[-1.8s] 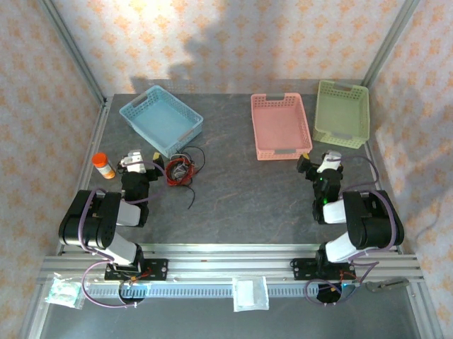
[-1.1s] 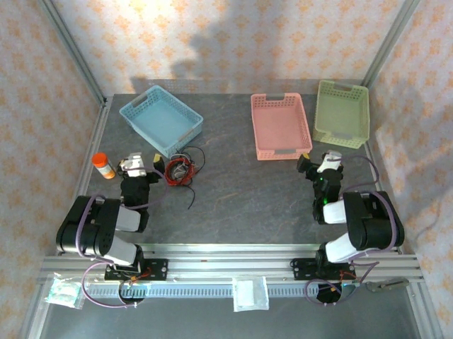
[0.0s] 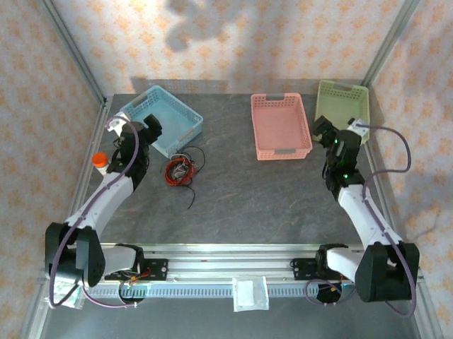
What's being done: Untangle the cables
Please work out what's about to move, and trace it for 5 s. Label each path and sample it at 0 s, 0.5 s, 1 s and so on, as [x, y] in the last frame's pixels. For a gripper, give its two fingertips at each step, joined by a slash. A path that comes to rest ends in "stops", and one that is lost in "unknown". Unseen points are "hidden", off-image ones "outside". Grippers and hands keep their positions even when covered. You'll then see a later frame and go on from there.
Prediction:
blue plastic basket: [161, 120] [161, 120] [161, 120] [161, 120] [165, 118] [179, 117] [195, 117] stops
green plastic basket: [342, 114] [342, 114] [342, 114] [342, 114] [342, 114] [342, 114] [342, 114] [342, 114] [342, 114] [338, 118] [334, 124]
robot's left gripper: [127, 134]/[148, 119] [159, 120]/[181, 108] [174, 113]/[193, 102] [181, 114]/[192, 107] [187, 115]/[194, 112] [202, 127]/[209, 126] [222, 131]/[230, 130] [218, 110]/[238, 108] [222, 133]/[243, 133] [223, 128]/[245, 129] [224, 126]/[246, 127]
robot's right gripper: [325, 119]/[345, 134] [294, 122]/[315, 131] [283, 131]/[304, 138] [285, 134]/[306, 140] [286, 137]/[306, 144] [287, 139]/[306, 145] [282, 138]/[299, 143] [309, 113]/[329, 121] [299, 115]/[321, 120] [296, 123]/[314, 126] [289, 137]/[306, 139]

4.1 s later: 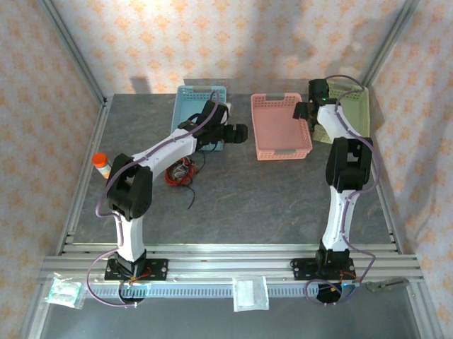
pink plastic basket: [280, 126] [279, 127] [277, 128] [275, 128] [275, 128] [272, 127] [265, 125] [258, 122] [253, 120] stops
green plastic basket: [342, 114] [338, 120] [333, 126] [329, 133] [329, 133] [326, 131] [319, 127] [311, 122] [305, 119] [302, 118] [302, 118]
robot's left gripper: [222, 132]/[244, 133] [223, 128]/[245, 129] [225, 126]/[246, 127] [230, 129]/[251, 130] [228, 122]/[249, 120] [230, 119]/[249, 115] [223, 124]/[241, 118] [220, 125]/[237, 119] [220, 124]/[237, 119] [213, 119]/[232, 114] [182, 131]/[203, 127]
robot's right gripper: [300, 115]/[321, 119] [296, 124]/[313, 127] [289, 139]/[305, 141] [288, 150]/[303, 151] [295, 129]/[307, 131] [298, 130]/[306, 132] [291, 130]/[296, 130] [279, 123]/[284, 123] [273, 118]/[277, 118] [266, 112]/[281, 115] [264, 105]/[282, 108]

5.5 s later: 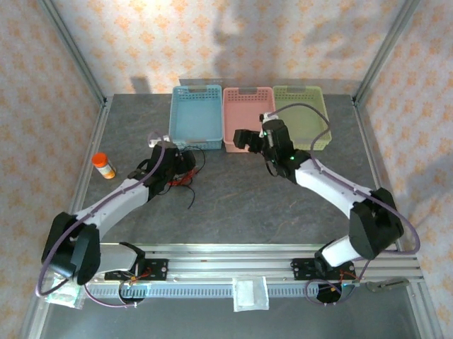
coiled red cable: [180, 172] [180, 172] [194, 180] [222, 191] [222, 191] [222, 191] [222, 191] [222, 190] [223, 189] stops
short black cable: [191, 161] [191, 161] [202, 168] [234, 177] [234, 177] [234, 177] [234, 177] [234, 176] [235, 175] stops
long black cable: [184, 178] [184, 178] [202, 184] [226, 196] stops
robot's left gripper: [168, 162]/[189, 156] [179, 169]/[201, 165] [203, 176]/[224, 177] [232, 184]/[250, 187] [213, 160]/[234, 160] [202, 170]/[223, 167] [200, 169]/[221, 165] [195, 168]/[217, 164] [196, 170]/[218, 167] [206, 171]/[229, 169] [217, 171]/[240, 170]
robot's right gripper: [239, 133]/[261, 135] [256, 118]/[280, 123] [272, 116]/[294, 124] [282, 130]/[300, 138] [258, 166]/[271, 167] [248, 180]/[259, 178] [241, 172]/[251, 170] [240, 169]/[246, 168] [244, 167]/[244, 167] stops

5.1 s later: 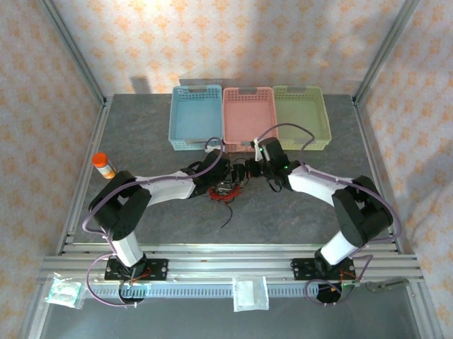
short black cable: [238, 173] [242, 168] [248, 161] [255, 152] [261, 142] [266, 130] [282, 112] [287, 105] [296, 101] [303, 98] [303, 100]
robot's left gripper: [217, 171]/[240, 169] [216, 172]/[238, 171] [213, 174]/[236, 173] [211, 176]/[234, 175] [210, 177]/[232, 175] [210, 177]/[232, 175] [207, 178]/[230, 176] [202, 177]/[225, 175] [203, 147]/[228, 144] [221, 126]/[244, 123] [226, 129]/[249, 127]
robot's right gripper: [247, 165]/[247, 165] [253, 156]/[253, 156] [261, 148]/[261, 148] [271, 135]/[271, 135] [279, 125]/[279, 125] [287, 113]/[287, 113] [302, 91]/[302, 91] [314, 80]/[314, 80] [312, 75]/[312, 75] [323, 66]/[323, 66] [308, 73]/[308, 73]

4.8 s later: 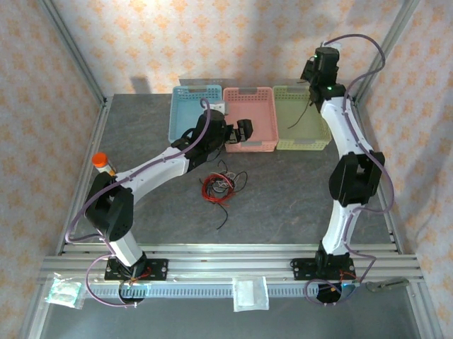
short black cable: [306, 97] [297, 105] [297, 116] [297, 120] stops
robot's left gripper: [225, 126]/[248, 124] [231, 138]/[254, 137] [230, 143]/[253, 142] [225, 146]/[248, 146] [200, 170]/[220, 168] [189, 180]/[204, 172] [189, 182]/[201, 173] [192, 177]/[207, 169] [204, 172]/[226, 167] [209, 180]/[232, 178] [214, 180]/[237, 180]
robot's right gripper: [318, 65]/[318, 65] [313, 92]/[313, 92] [310, 117]/[315, 118] [312, 108]/[322, 110] [271, 138]/[279, 139] [233, 169]/[240, 169] [240, 172]/[251, 172] [244, 175]/[249, 175] [246, 174]/[246, 174] [246, 171]/[246, 171] [245, 169]/[245, 169]

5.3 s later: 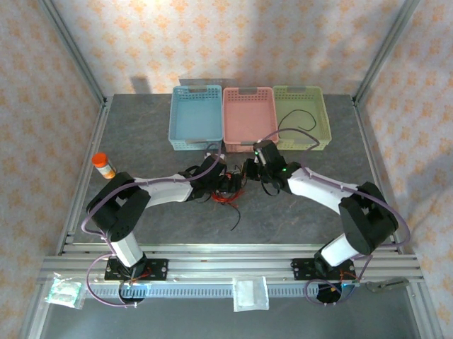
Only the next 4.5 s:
coiled red cable: [226, 189] [228, 187] [234, 182] [236, 180] [235, 179] [233, 178] [234, 178] [231, 181] [218, 188] [209, 184]
white cable: [229, 179] [232, 175] [241, 168] [243, 162] [242, 155] [247, 148] [266, 140] [285, 125] [297, 124] [265, 131]
long black cable: [236, 189] [242, 183] [248, 170] [249, 156] [250, 142] [258, 134] [277, 125] [294, 120] [306, 117] [281, 122]
thin black cable: [227, 182] [229, 181] [232, 177] [231, 175] [229, 174] [227, 174] [230, 174] [239, 176] [228, 185] [217, 202]
robot's left gripper: [215, 181]/[237, 181] [207, 179]/[231, 180] [205, 179]/[228, 180] [202, 182]/[225, 182] [201, 182]/[225, 182] [201, 182]/[224, 183] [199, 183]/[222, 182] [197, 183]/[219, 181] [186, 180]/[209, 177] [184, 146]/[211, 146]
robot's right gripper: [245, 168]/[245, 168] [248, 160]/[248, 160] [251, 144]/[251, 144] [255, 135]/[255, 135] [261, 114]/[261, 114] [279, 101]/[279, 101] [304, 92]/[304, 92] [324, 78]/[324, 78] [320, 74]/[320, 74] [296, 84]/[296, 84]

